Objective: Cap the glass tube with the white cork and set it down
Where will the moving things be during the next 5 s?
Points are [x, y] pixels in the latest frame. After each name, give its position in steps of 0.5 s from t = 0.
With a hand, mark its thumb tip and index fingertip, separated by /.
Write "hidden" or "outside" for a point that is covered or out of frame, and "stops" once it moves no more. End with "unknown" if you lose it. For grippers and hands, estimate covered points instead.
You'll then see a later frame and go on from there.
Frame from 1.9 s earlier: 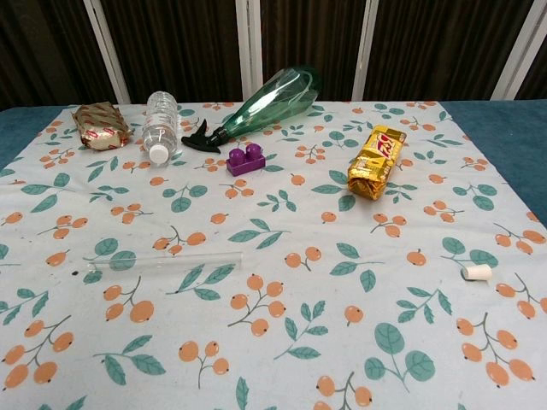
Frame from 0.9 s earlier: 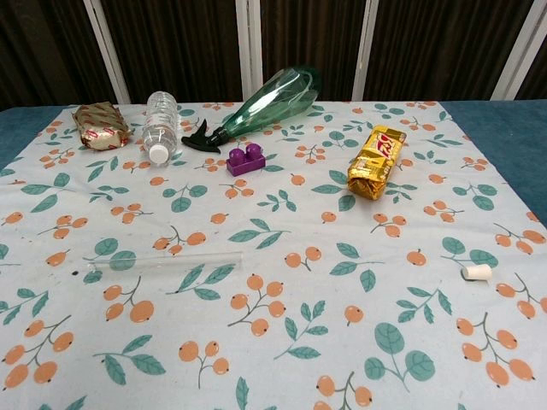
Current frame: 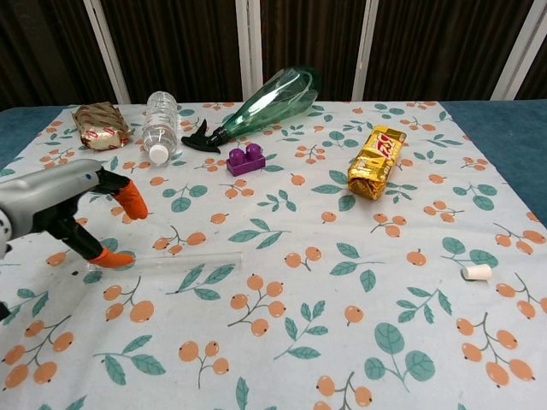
clear glass tube: [165, 261] [165, 261] [165, 261] [165, 261] [165, 261] [165, 262] [171, 247] [195, 219] [195, 198] [185, 153] [188, 148]
left robot hand: [132, 259]/[144, 216] [159, 267]/[164, 237] [175, 273]/[176, 251] [176, 274]/[177, 253] [177, 273]/[178, 253] [178, 274]/[177, 255] [183, 255]/[181, 237] [204, 226]/[201, 210] [203, 205]/[201, 190] [191, 161]/[190, 145] [194, 155]/[193, 139]
right robot hand: outside outside outside outside outside outside outside outside outside [498, 220]/[474, 177] [499, 259]/[478, 222]

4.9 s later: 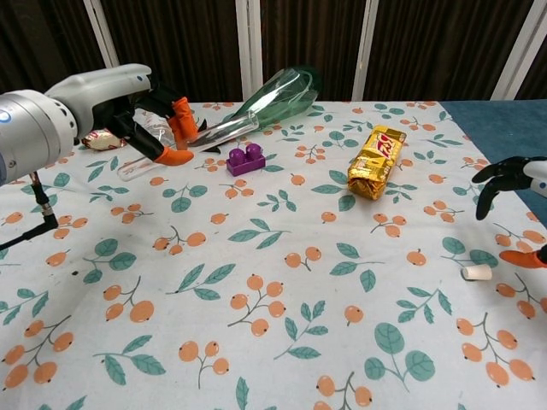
clear glass tube: [187, 147] [193, 151] [191, 152] [192, 153] [192, 155] [192, 157] [196, 157] [234, 158] [283, 156] [300, 139] [297, 132]
white cork: [477, 272] [477, 272] [477, 272] [477, 272] [476, 270] [476, 269] [477, 254] [481, 165] [462, 85] [436, 69] [417, 70]
left robot hand: [192, 155]/[191, 138] [198, 159]/[197, 143] [197, 160]/[196, 145] [198, 162]/[197, 146] [198, 164]/[197, 148] [198, 165]/[197, 150] [202, 165]/[200, 150] [240, 165]/[237, 151] [292, 163]/[287, 150] [310, 144]/[304, 132] [306, 135]/[299, 124]
right robot hand: [501, 255]/[480, 218] [491, 276]/[472, 240] [490, 286]/[474, 254] [486, 286]/[475, 260] [481, 281]/[472, 257] [478, 279]/[474, 258] [478, 264]/[477, 247] [481, 175]/[482, 155] [462, 98]/[463, 74] [437, 82]/[436, 57] [419, 81]/[417, 58]

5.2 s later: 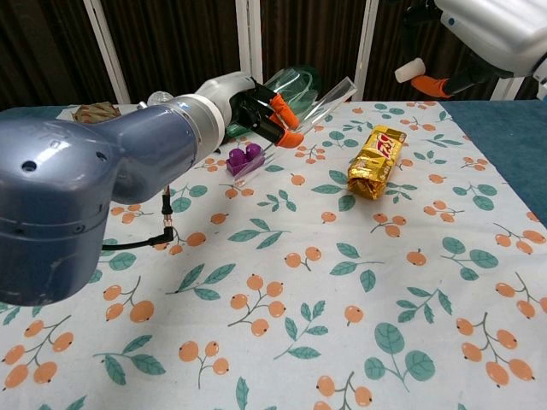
clear glass tube: [294, 133] [289, 142] [291, 144] [293, 146] [294, 147] [297, 151] [298, 149] [300, 152] [304, 155] [307, 155] [303, 152]
white cork: [410, 70] [379, 73] [371, 82] [368, 88] [369, 90] [369, 89] [367, 91] [364, 96] [363, 97] stops
left robot hand: [303, 138]/[296, 126] [300, 145]/[292, 135] [303, 148]/[294, 138] [305, 149]/[298, 139] [306, 150]/[298, 140] [308, 153]/[300, 143] [310, 152]/[302, 143] [312, 154]/[305, 144] [317, 156]/[309, 146] stops
right robot hand: [412, 81]/[409, 58] [382, 84]/[375, 62] [373, 91]/[368, 71] [371, 96]/[366, 76] [373, 99]/[368, 79] [373, 98]/[368, 79] [370, 101]/[365, 80] [368, 104]/[362, 85] [368, 105]/[360, 86] stops

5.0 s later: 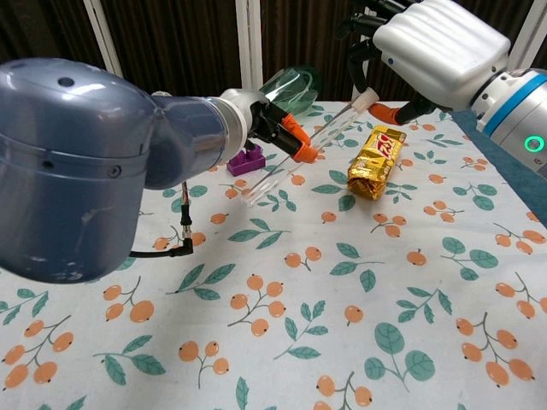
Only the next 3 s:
clear glass tube: [303, 152] [302, 143] [291, 142] [256, 173] [225, 223] [208, 241] [202, 248]
white cork: [365, 101] [366, 93] [363, 102] [332, 155] [299, 226] [282, 243] [275, 247]
left robot hand: [317, 155]/[309, 144] [315, 146]/[308, 137] [307, 144]/[299, 134] [268, 179]/[263, 165] [234, 231]/[235, 216] [218, 245]/[218, 228] [195, 238]/[198, 214]
right robot hand: [369, 108]/[361, 90] [368, 109]/[343, 74] [391, 114]/[344, 33] [432, 94]/[391, 12] [444, 86]/[403, 0] [452, 91]/[416, 4] [465, 97]/[432, 6]

